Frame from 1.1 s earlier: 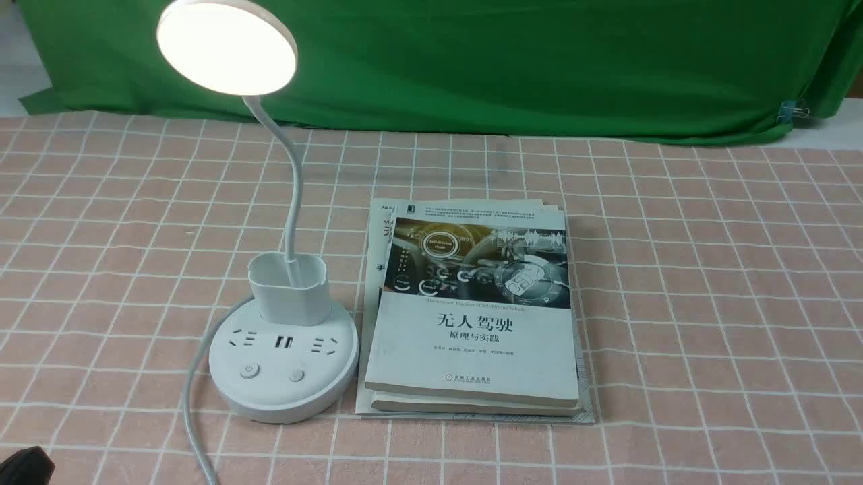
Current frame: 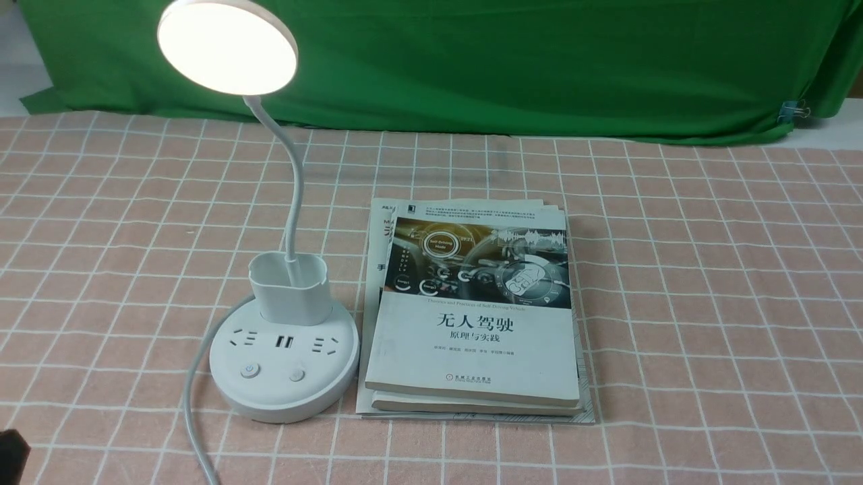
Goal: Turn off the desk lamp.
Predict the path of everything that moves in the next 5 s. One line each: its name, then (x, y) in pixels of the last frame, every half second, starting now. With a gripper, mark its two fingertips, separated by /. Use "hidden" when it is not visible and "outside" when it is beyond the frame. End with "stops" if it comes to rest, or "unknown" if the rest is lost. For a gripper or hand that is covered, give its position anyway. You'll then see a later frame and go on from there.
robot's left gripper: outside/(1, 428) outside (121, 368)/(122, 368) (302, 357)/(302, 357) (300, 339)/(301, 339) (308, 349)/(308, 349) (292, 315)/(292, 315) (227, 336)/(228, 337) (186, 358)/(187, 358) (151, 327)/(151, 327) (19, 392)/(20, 392)

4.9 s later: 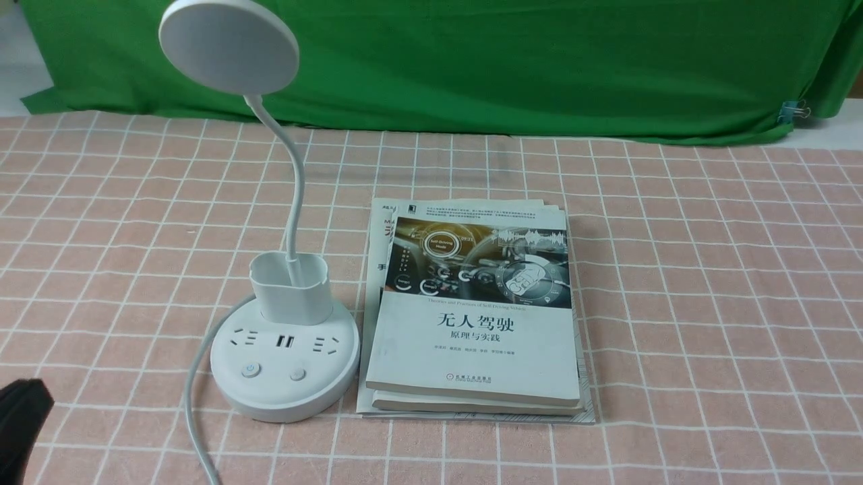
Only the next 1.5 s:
robot's left gripper: (26, 368)/(27, 368) (34, 433)/(35, 433) stops

